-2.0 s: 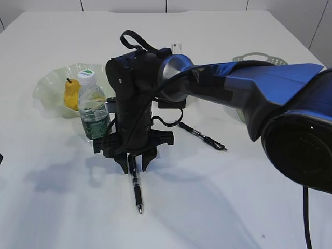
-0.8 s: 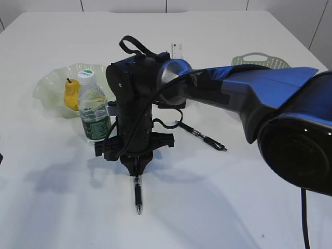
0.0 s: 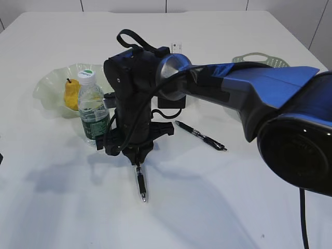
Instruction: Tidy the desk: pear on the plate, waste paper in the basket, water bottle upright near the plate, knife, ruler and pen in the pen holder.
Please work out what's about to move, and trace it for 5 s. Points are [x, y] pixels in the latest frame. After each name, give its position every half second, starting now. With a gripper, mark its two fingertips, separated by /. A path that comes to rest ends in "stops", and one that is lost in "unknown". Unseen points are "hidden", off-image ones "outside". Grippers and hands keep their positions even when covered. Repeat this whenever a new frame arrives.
black pen: [140, 172] [144, 147] [167, 113] [189, 90] [209, 82] [220, 68] [196, 41] [179, 35] [174, 41] [171, 50] [172, 67]
robot's left gripper: outside outside outside outside outside/[1, 162] outside/[1, 162] outside/[2, 159] outside/[2, 158] outside/[2, 158] outside outside
robot's right gripper: [135, 158]/[140, 157] [138, 136]/[142, 134] [157, 104]/[160, 103] [198, 74]/[202, 73] [228, 71]/[231, 71] [216, 57]/[219, 56] [194, 26]/[197, 26] [178, 17]/[181, 16] [173, 32]/[176, 32] [172, 43]/[174, 43] [172, 58]/[177, 57]

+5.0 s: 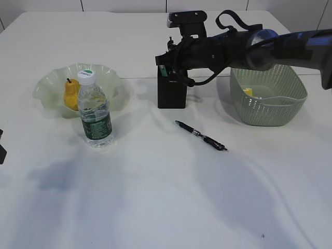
black pen: [172, 66] [173, 74] [173, 79] stops
robot's right gripper: [172, 58]/[177, 57] [172, 54]/[182, 52] [185, 51]/[197, 47] [202, 35]/[215, 31] [221, 62]/[234, 57] [220, 114]/[231, 108] [217, 140]/[226, 133] [216, 146]/[223, 138] [218, 144]/[225, 136] [219, 148]/[226, 140] [218, 147]/[225, 139]

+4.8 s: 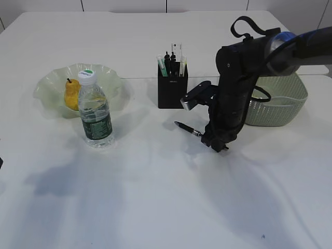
robot's right gripper: [218, 148]/[225, 140] [218, 147]/[223, 142] [218, 149]/[221, 147] [218, 150]/[220, 147] [213, 154]/[224, 142] [213, 152]/[224, 141] [212, 153]/[222, 143] [213, 153]/[223, 143] [207, 154]/[216, 145] [213, 153]/[223, 144] [217, 151]/[224, 145]

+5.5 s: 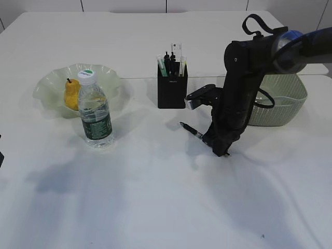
black pen: [205, 139] [207, 116] [208, 96] [201, 96] [190, 103] [175, 96] [146, 79] [137, 72] [142, 75] [148, 78] [154, 81]
robot's left gripper: outside outside outside outside outside outside outside outside outside [5, 59]/[25, 71] [37, 43]/[53, 69]
robot's right gripper: [220, 152]/[222, 149] [223, 133]/[226, 130] [230, 106]/[233, 103] [215, 123]/[219, 119] [213, 124]/[217, 120] [204, 121]/[207, 117] [179, 110]/[182, 106] [173, 105]/[176, 100] [177, 106]/[180, 101] [181, 106]/[184, 101] [188, 106]/[192, 101]

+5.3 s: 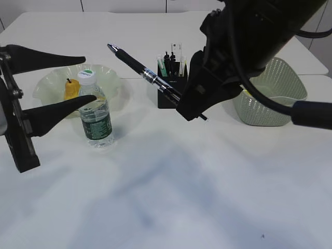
black pen: [158, 82] [152, 83] [153, 83] [149, 89] [143, 89] [137, 91] [135, 93] [135, 94] [133, 93] [133, 88] [131, 74]
robot's left gripper: [80, 64]/[88, 94] [94, 66]/[98, 96] [133, 57]/[132, 87] [138, 65]/[135, 93] [149, 81]/[143, 105] [151, 82]/[147, 98] [148, 90]/[146, 94] [146, 90]/[145, 94] [145, 89]/[144, 94] [145, 87]/[144, 91] [142, 71]/[142, 75]
robot's right gripper: [186, 110]/[190, 106] [178, 111]/[182, 108] [177, 111]/[181, 108] [174, 117]/[179, 114] [163, 116]/[168, 114] [161, 117]/[166, 115] [163, 117]/[168, 114] [163, 122]/[182, 110] [193, 109]/[212, 90] [217, 93]/[236, 76] [231, 96]/[251, 79]

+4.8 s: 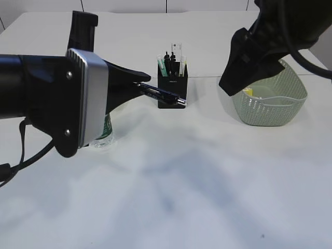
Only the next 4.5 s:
black pen: [132, 85] [130, 57] [127, 42] [125, 39] [127, 37] [138, 35] [142, 34] [142, 30] [143, 26] [144, 26]
robot's left gripper: [143, 80]/[143, 84] [138, 56]/[139, 61] [134, 48]/[137, 52] [133, 35]/[136, 37] [149, 34]/[152, 35] [158, 34]/[161, 35] [158, 35]/[161, 35] [159, 28]/[162, 28] [160, 25]/[162, 25] [161, 23]/[163, 23]
robot's right gripper: [228, 88]/[248, 71] [243, 129]/[261, 110] [245, 130]/[263, 111] [258, 124]/[279, 105] [269, 131]/[290, 111] [233, 107]/[256, 92] [194, 30]/[220, 22] outside outside outside

